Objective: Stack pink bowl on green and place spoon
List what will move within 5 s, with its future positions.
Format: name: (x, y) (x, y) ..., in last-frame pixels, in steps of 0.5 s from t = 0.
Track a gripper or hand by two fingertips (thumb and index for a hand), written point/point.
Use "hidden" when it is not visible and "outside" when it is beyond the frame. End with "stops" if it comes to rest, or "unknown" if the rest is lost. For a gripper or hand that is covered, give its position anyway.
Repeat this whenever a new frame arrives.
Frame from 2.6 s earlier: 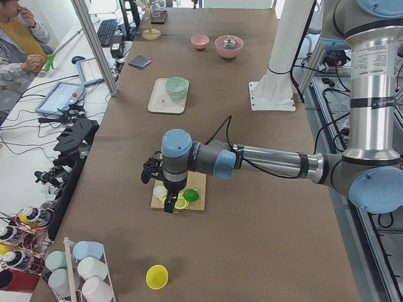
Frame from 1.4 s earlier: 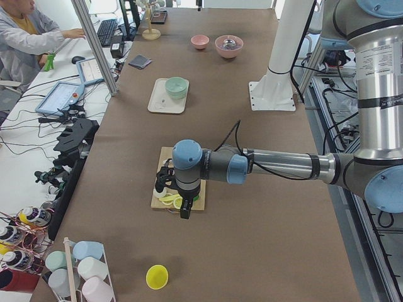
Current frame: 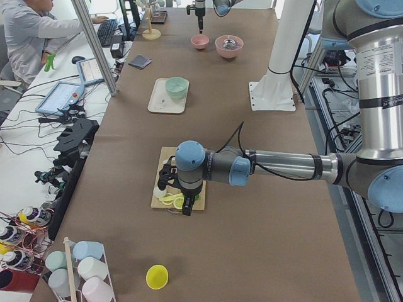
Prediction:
small pink bowl: (200, 42) (200, 42) (200, 42) (192, 49) (184, 59) (175, 69) (174, 78) (174, 82) (175, 84) stops
white spoon: hidden hidden hidden hidden hidden (178, 157) (178, 157) (178, 157) (178, 157) (178, 157) (174, 135)
hand on the left: (103, 20)/(108, 18) (104, 21)/(111, 19) (98, 17)/(102, 15) (78, 15)/(81, 12) (56, 13)/(58, 9) (34, 11)/(34, 6) stops
robot's left gripper: (189, 211)/(194, 189) (188, 210)/(194, 189) (188, 209)/(193, 188) (186, 205)/(191, 184) (181, 175)/(183, 157) (179, 163)/(179, 148) (176, 163)/(175, 148) (178, 165)/(175, 152) (178, 164)/(176, 153) (177, 160)/(176, 157) (172, 139)/(172, 136)
robot's right gripper: (202, 33)/(201, 27) (202, 39)/(201, 34) (201, 39)/(201, 38) (195, 40)/(195, 40) (184, 49)/(184, 49) (179, 65)/(179, 65) (179, 77)/(179, 77) (179, 79)/(180, 79) (178, 76)/(181, 73) (176, 56)/(182, 53) (178, 34)/(181, 31)

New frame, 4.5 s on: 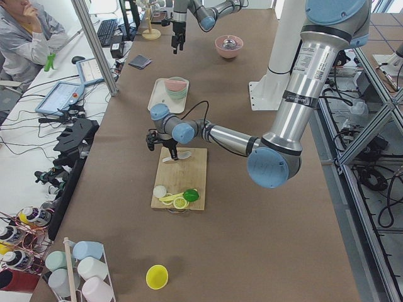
white spoon: (178, 157) (174, 134) (171, 112) (168, 89) (167, 71) (173, 75) (179, 79) hidden hidden hidden (182, 82)
robot's left gripper: (176, 159)/(176, 157) (172, 138)/(172, 135) (170, 120)/(169, 117) (167, 92)/(167, 89) (165, 73)/(165, 71) (165, 77)/(165, 74) (165, 80)/(165, 75) (164, 80)/(166, 67) (165, 109)/(169, 96) (158, 170)/(168, 155) (169, 210)/(177, 191)
robot's right gripper: (176, 55)/(182, 52) (178, 34)/(182, 31) (182, 29)/(184, 25) (185, 27)/(186, 23) (187, 26)/(188, 21) (187, 26)/(188, 21) (187, 26)/(188, 21) (187, 26)/(188, 21) (186, 23)/(187, 18) (188, 16)/(187, 11) (193, 12)/(191, 7)

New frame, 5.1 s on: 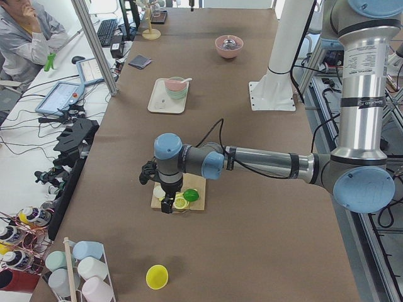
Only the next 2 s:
hand on the left: (29, 10)/(27, 5) (33, 31)/(33, 29) (37, 52)/(39, 53) (40, 63)/(43, 65) (42, 65)/(46, 65)
robot's left gripper: (170, 211)/(178, 192) (176, 208)/(181, 186) (181, 211)/(185, 189) stops

